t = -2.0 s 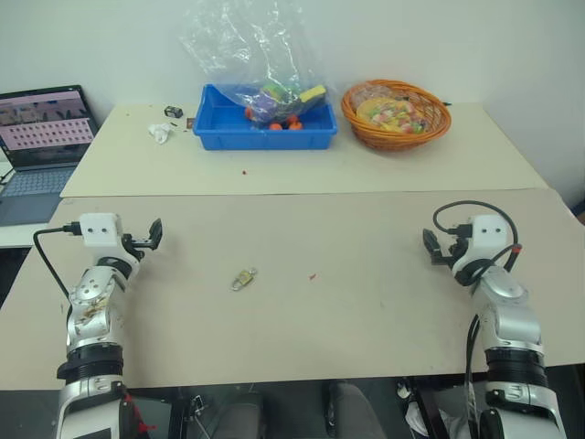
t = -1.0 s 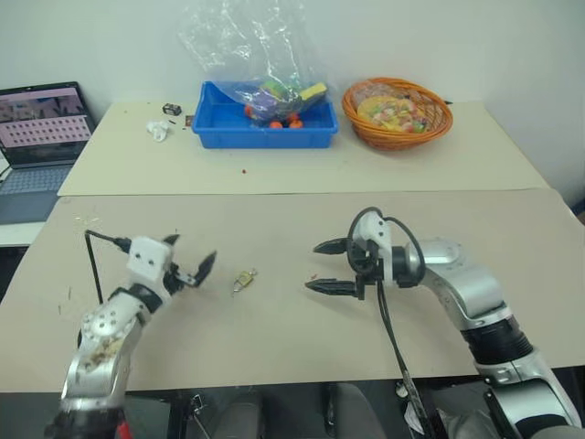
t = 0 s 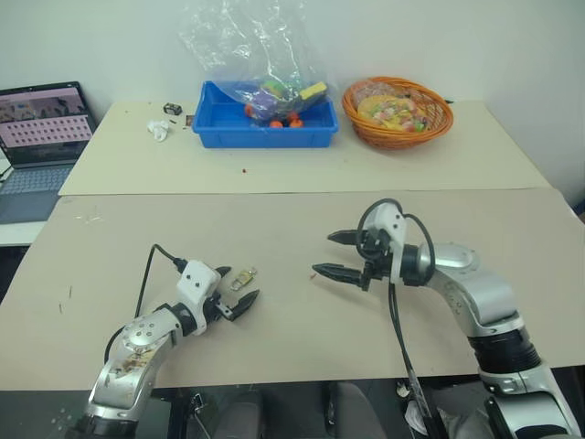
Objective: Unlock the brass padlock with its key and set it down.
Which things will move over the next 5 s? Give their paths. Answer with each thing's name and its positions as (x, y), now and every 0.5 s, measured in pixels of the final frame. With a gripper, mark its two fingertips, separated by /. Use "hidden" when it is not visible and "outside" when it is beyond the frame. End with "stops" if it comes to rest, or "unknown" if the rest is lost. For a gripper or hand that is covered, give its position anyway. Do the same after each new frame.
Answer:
brass padlock: (242, 280) (242, 280) (246, 272) (261, 242) (270, 235) (273, 238) stops
small silver key: (252, 272) (252, 272) (256, 265) (275, 239) (285, 232) (287, 236) (288, 237) (286, 237) (287, 239) stops
left gripper: (231, 267)/(260, 290) (235, 270)/(256, 285) (246, 266)/(254, 273) (264, 234)/(266, 246) (272, 226)/(276, 240) (275, 230)/(278, 244) stops
right gripper: (312, 266)/(326, 238) (312, 260)/(329, 232) (308, 255)/(326, 226) (298, 249)/(311, 223) (296, 249)/(306, 227) (292, 243)/(298, 229) (289, 235)/(290, 233) (286, 232)/(287, 231) (282, 228)/(284, 226) (279, 224)/(282, 222) (287, 220)/(291, 217)

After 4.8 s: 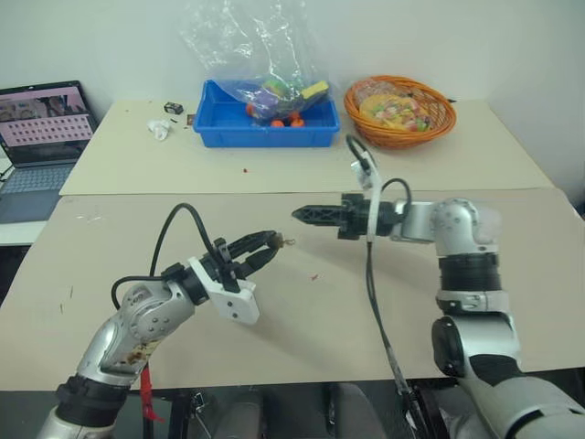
brass padlock: (273, 241) (273, 242) (273, 242) (272, 242) (272, 242) (279, 234) (290, 224) (290, 228) (291, 233) (291, 241) (292, 245)
left gripper: (276, 232)/(278, 247) (276, 233)/(278, 248) (276, 233)/(277, 249) (276, 234)/(277, 250) (275, 234)/(277, 251) (268, 226)/(274, 253) (249, 218)/(265, 253) (264, 233)/(271, 246) (274, 239)/(277, 242) stops
right gripper: (292, 215)/(294, 212) (281, 228)/(285, 223) (271, 241)/(275, 235) (265, 247)/(269, 241) (265, 244)/(269, 241) (275, 238)/(278, 234) (287, 228)/(290, 224) (289, 232)/(292, 228) (290, 239)/(293, 234) (288, 247)/(291, 242) (288, 249)/(290, 243)

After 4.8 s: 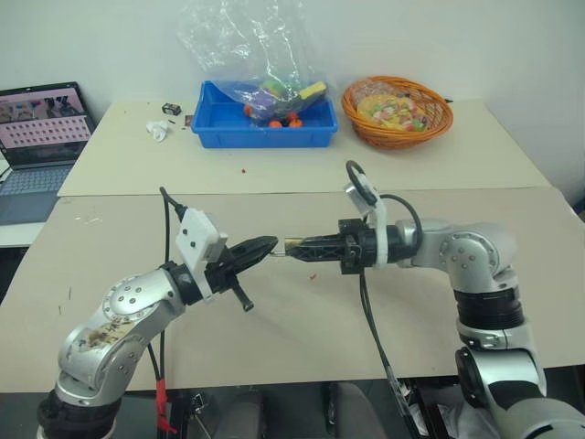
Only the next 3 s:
brass padlock: (290, 247) (295, 241) (303, 244) (320, 279) (326, 279) stops
left gripper: (276, 237)/(278, 240) (274, 237)/(276, 240) (274, 241)/(276, 244) (282, 263)/(283, 267) (276, 272)/(278, 274) stops
right gripper: (285, 252)/(288, 246) (291, 244)/(294, 239) (300, 245)/(303, 241) (320, 278)/(323, 276) (320, 274)/(325, 276) (354, 287)/(364, 270) (357, 296)/(365, 266)

